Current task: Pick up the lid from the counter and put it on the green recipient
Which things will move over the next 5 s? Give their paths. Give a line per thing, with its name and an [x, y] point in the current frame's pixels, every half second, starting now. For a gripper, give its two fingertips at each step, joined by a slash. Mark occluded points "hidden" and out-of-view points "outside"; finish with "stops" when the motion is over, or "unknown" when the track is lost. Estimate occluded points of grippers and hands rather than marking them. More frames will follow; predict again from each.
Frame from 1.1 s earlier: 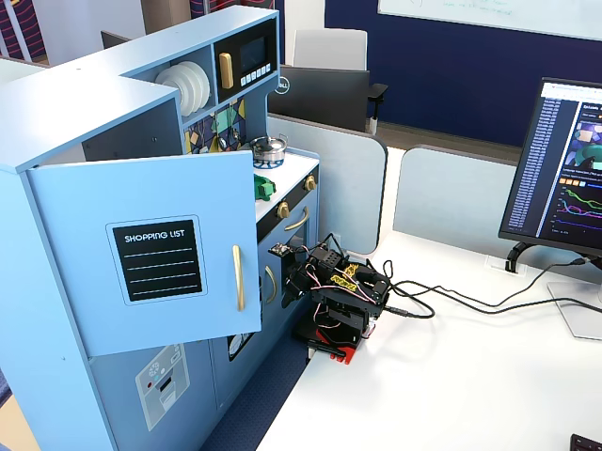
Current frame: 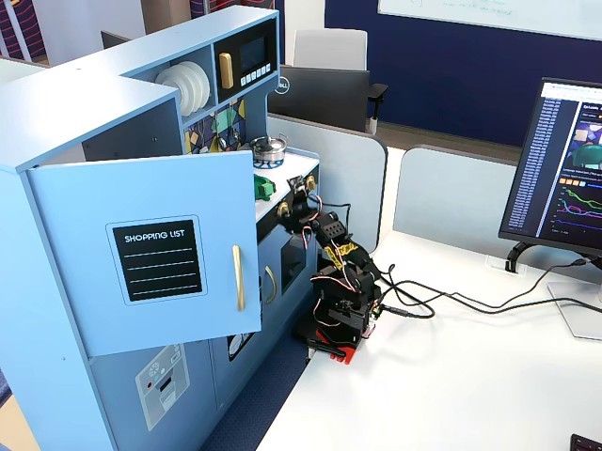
green lid: [251, 185] [251, 185] [251, 185] [250, 185] [244, 178] [235, 167] [222, 158] hidden hidden hidden hidden
black robot gripper: [281, 226]/[278, 222] [260, 195]/[257, 190] [251, 195]/[256, 187] [245, 192]/[250, 185] [240, 182]/[244, 177] [234, 169]/[237, 165] [226, 162]/[228, 158] [220, 175]/[223, 170] [214, 185]/[216, 180] [211, 189]/[217, 181] [215, 186]/[225, 177]

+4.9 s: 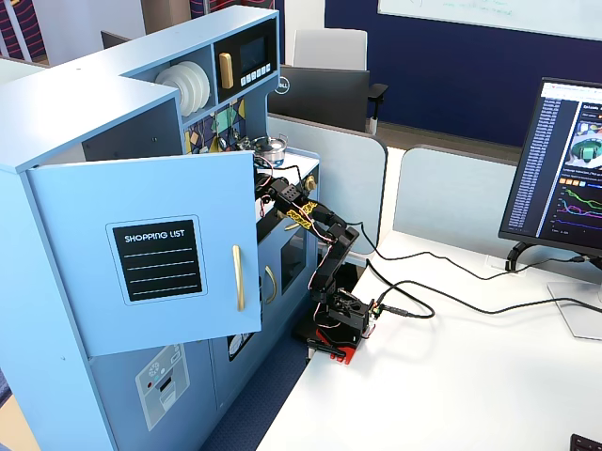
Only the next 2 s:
black robot gripper: [211, 189]/[221, 179] [233, 176]/[238, 167] [264, 243]/[263, 236] [281, 298]/[278, 295] [285, 306]/[282, 304]

